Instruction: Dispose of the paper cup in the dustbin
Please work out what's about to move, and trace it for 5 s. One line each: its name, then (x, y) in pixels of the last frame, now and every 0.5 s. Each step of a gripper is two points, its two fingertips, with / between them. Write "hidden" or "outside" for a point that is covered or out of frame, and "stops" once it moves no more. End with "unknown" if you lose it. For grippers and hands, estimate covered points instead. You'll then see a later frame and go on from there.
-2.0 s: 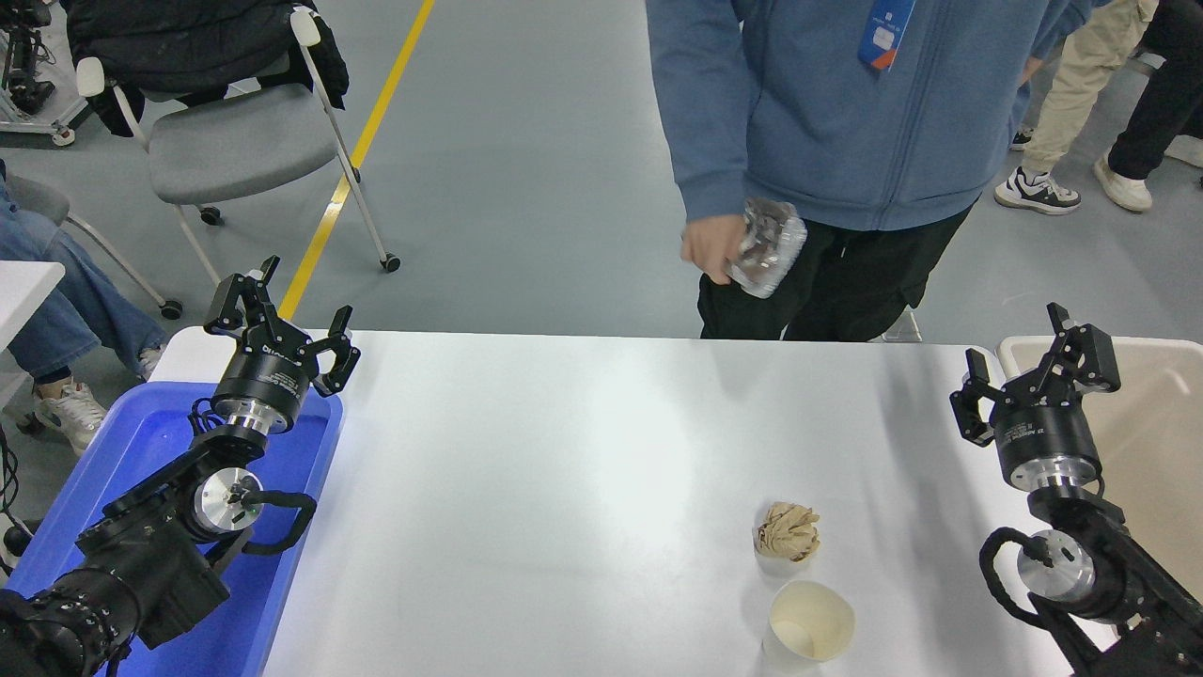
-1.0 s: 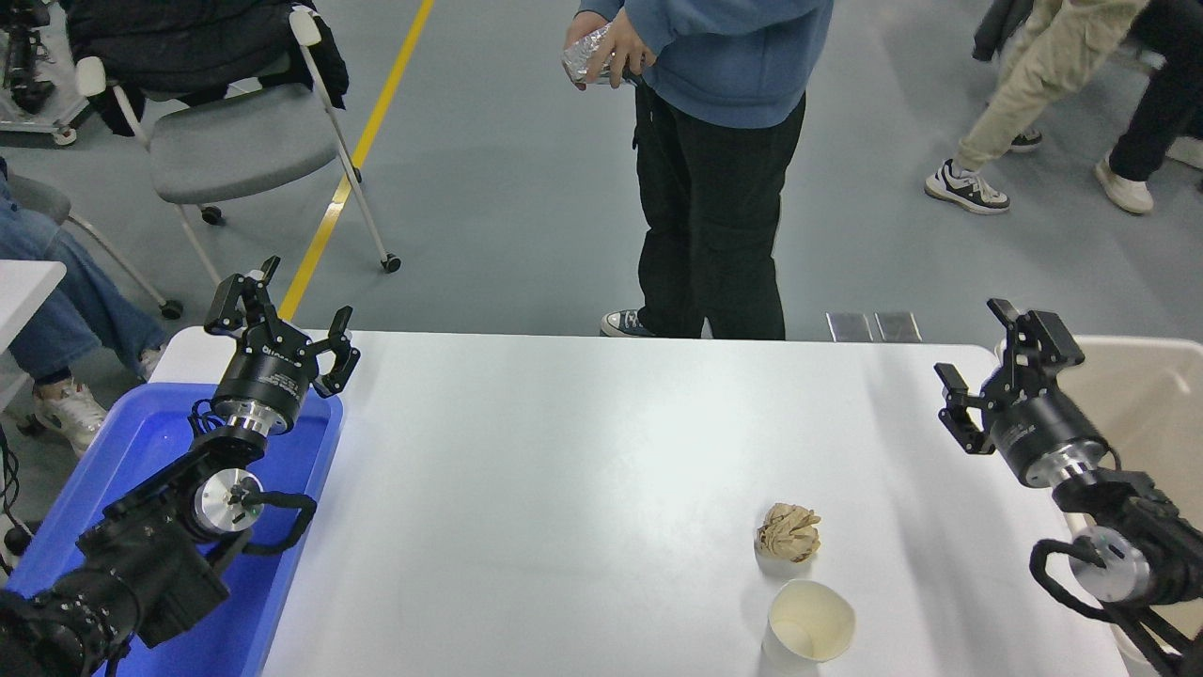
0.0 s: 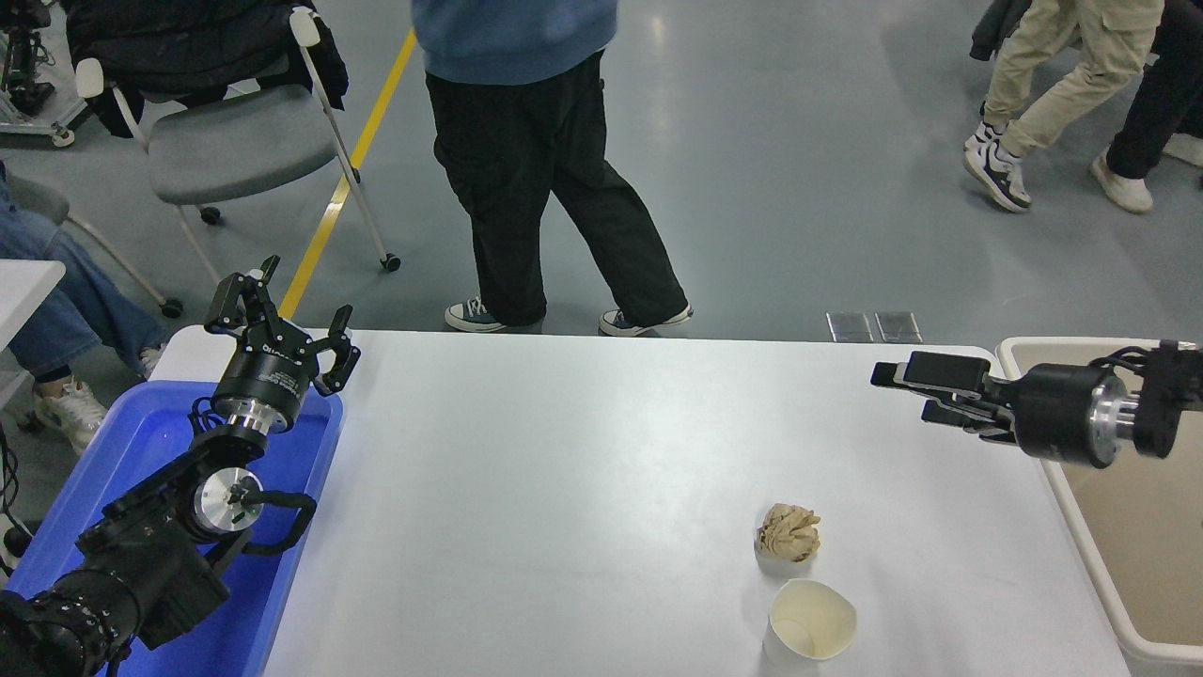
white paper cup: (808, 630) (808, 630) (808, 630) (808, 630) (808, 630) (807, 634) (802, 616) (796, 533) (798, 437) (845, 379) (963, 329)
right gripper: (876, 378)/(883, 369) (839, 458)/(846, 451) (816, 538)/(813, 529) (805, 602)/(795, 589) (802, 631)/(785, 613) (815, 624)/(799, 608) (822, 601)/(807, 587) (821, 517)/(806, 504) (825, 420)/(810, 408) (877, 367)/(862, 355) (1004, 329)/(989, 320)

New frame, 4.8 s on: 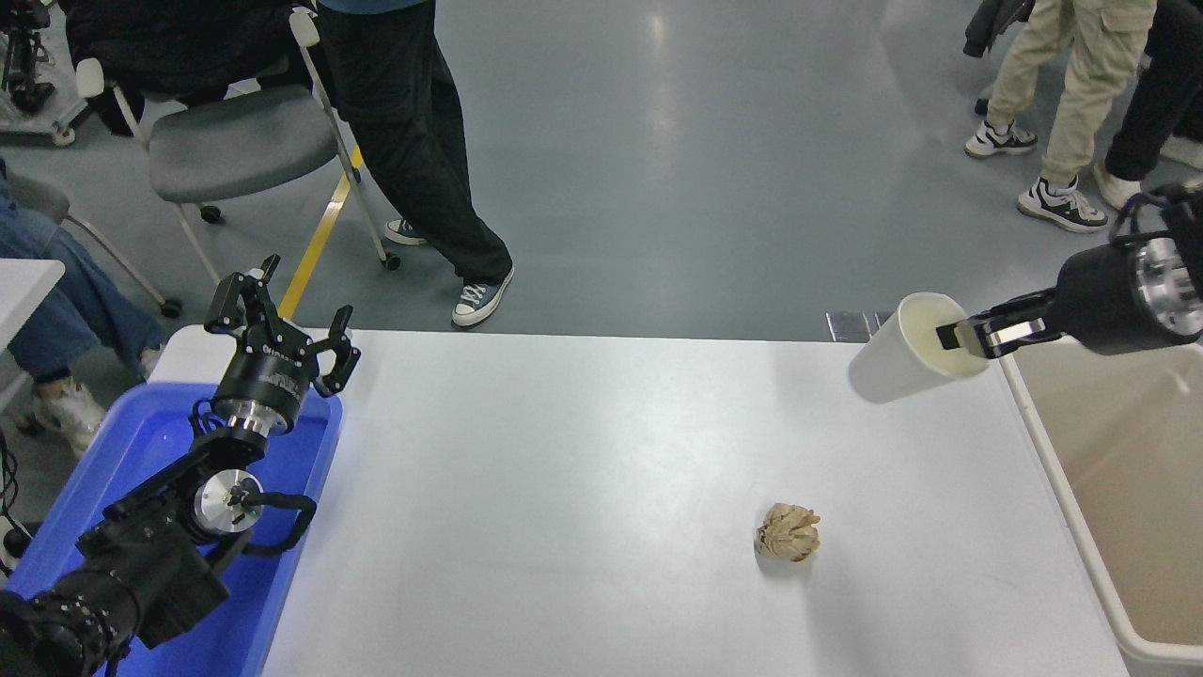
white paper cup: (914, 350) (1063, 286) (1166, 266) (1199, 286) hidden hidden (1090, 543) hidden hidden hidden hidden
right gripper: (953, 344)/(938, 335) (1109, 299)/(1094, 289) outside outside outside outside outside outside outside outside (1049, 370)/(1124, 314)

